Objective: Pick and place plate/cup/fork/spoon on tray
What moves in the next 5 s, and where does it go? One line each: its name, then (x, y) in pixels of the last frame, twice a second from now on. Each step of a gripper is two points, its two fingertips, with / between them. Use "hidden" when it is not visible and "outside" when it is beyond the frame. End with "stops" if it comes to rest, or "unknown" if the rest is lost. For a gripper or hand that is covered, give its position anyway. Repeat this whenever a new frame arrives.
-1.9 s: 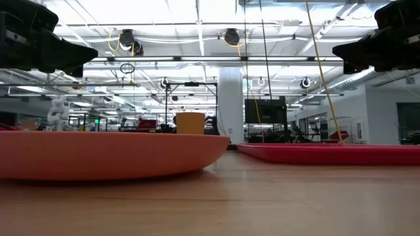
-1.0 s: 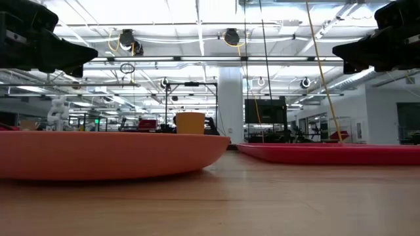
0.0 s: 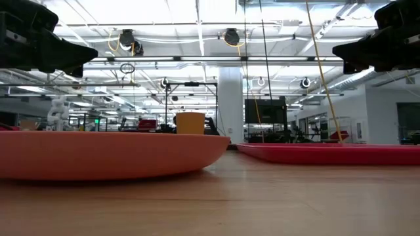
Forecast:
robot's left gripper: (96, 55)/(94, 54) (96, 55)/(94, 54) (96, 53)/(94, 52) (97, 45)/(95, 44) (102, 35)/(100, 33) (117, 9)/(116, 7) (169, 16)/(168, 14) (178, 67)/(178, 67) (174, 83)/(174, 83) (156, 95)/(156, 95) (163, 90)/(163, 90)
robot's right gripper: (336, 53)/(336, 53) (336, 22)/(336, 22) outside outside outside (241, 37)/(241, 37) (254, 77)/(254, 77) (243, 66)/(243, 66) (214, 66)/(214, 66) (197, 102)/(198, 100) (193, 110)/(194, 107)

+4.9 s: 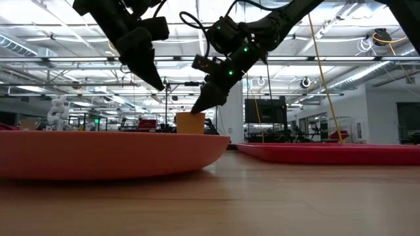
orange cup: (190, 130) (195, 129) (199, 127) (216, 116) (233, 106) (241, 114) (248, 121) (251, 126) (253, 129) (251, 131) (250, 132)
robot's left gripper: (163, 91)/(163, 90) (164, 90)/(164, 90) (164, 90)/(164, 90) (167, 87)/(168, 87) (170, 85)/(170, 84) (170, 84)/(170, 84) (170, 84)/(170, 84) (170, 84)/(170, 84) (178, 78)/(178, 78) stops
robot's right gripper: (193, 111)/(195, 108) (197, 115)/(197, 112) (201, 117)/(201, 117) (213, 95)/(213, 95) (232, 91)/(232, 91) (242, 102)/(242, 102) (244, 105)/(244, 105) (246, 110)/(246, 110) (247, 111)/(247, 111) (245, 115)/(245, 115) (245, 115)/(247, 114)

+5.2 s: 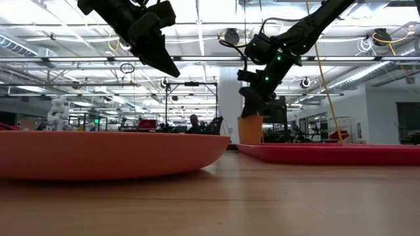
coral round plate: (97, 155) (97, 155) (97, 155) (97, 155) (97, 155) (97, 155) (103, 154) (118, 152) (133, 103) (192, 46) (211, 43)
robot's left gripper: (179, 77)/(179, 76) (189, 65)/(189, 64) (193, 9)/(192, 7) outside (83, 9)/(73, 5) outside outside (18, 157)/outside (26, 116)/(24, 117) (146, 31)/(145, 31) (202, 41)/(202, 41)
robot's right gripper: (243, 114)/(246, 113) (243, 91)/(247, 90) (272, 69)/(275, 71) (276, 27)/(278, 40) outside/(271, 14) outside outside outside outside outside outside

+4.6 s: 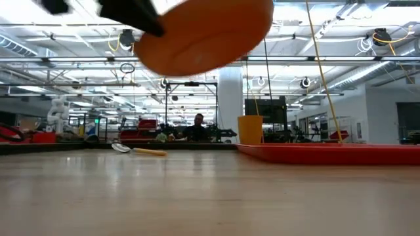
coral round plate: (205, 34) (213, 45) (221, 57) (225, 66) (226, 69) (232, 72) (239, 74) (259, 84) (283, 98) (296, 115) (300, 123)
robot's left gripper: (167, 34)/(166, 34) (206, 44)/(205, 44) (213, 61)/(213, 62) (209, 69)/(209, 69) (212, 70)/(211, 71) (217, 65)/(217, 65) (223, 57)/(222, 60) (225, 50)/(226, 54) (225, 52)/(225, 56) stops
robot's right gripper: outside outside (258, 25)/(254, 29) (247, 51)/(243, 51) (246, 57)/(243, 56) (253, 66)/(252, 66) (256, 69)/(256, 69) (270, 71)/(270, 71) (289, 86)/(289, 86) (301, 101)/(300, 101) (310, 123)/(310, 122)

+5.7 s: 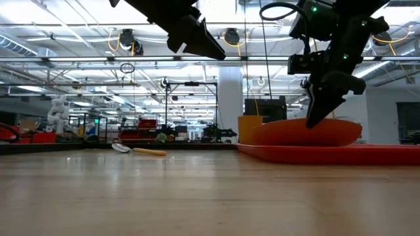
coral round plate: (305, 133) (305, 139) (305, 143) stops
robot's left gripper: (224, 54)/(225, 58) (223, 55)/(224, 60) (220, 61)/(221, 63) (222, 56)/(221, 59) (228, 47)/(229, 50) (228, 45)/(229, 47) (226, 47)/(227, 48) (228, 44)/(229, 45) (235, 31)/(238, 31) outside outside
robot's right gripper: (308, 124)/(307, 124) (308, 119)/(306, 118) (301, 80)/(299, 81) (354, 67)/(346, 74) outside outside outside outside outside outside outside

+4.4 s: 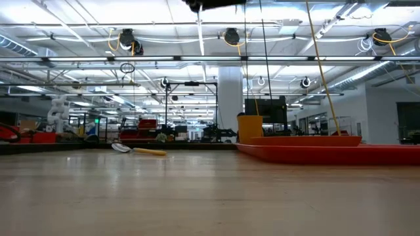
red-handled fork: hidden hidden hidden hidden hidden (247, 18) (221, 52) (206, 57) (206, 60) (207, 62) (209, 66)
robot's left gripper: outside outside outside outside outside (240, 60)/(240, 59) (186, 100)/(186, 100) (170, 105)/(170, 105) stops
robot's right gripper: outside outside outside outside outside outside outside (249, 12)/(247, 25) (232, 21)/(230, 28) (233, 28)/(232, 30) (239, 42)/(239, 45)

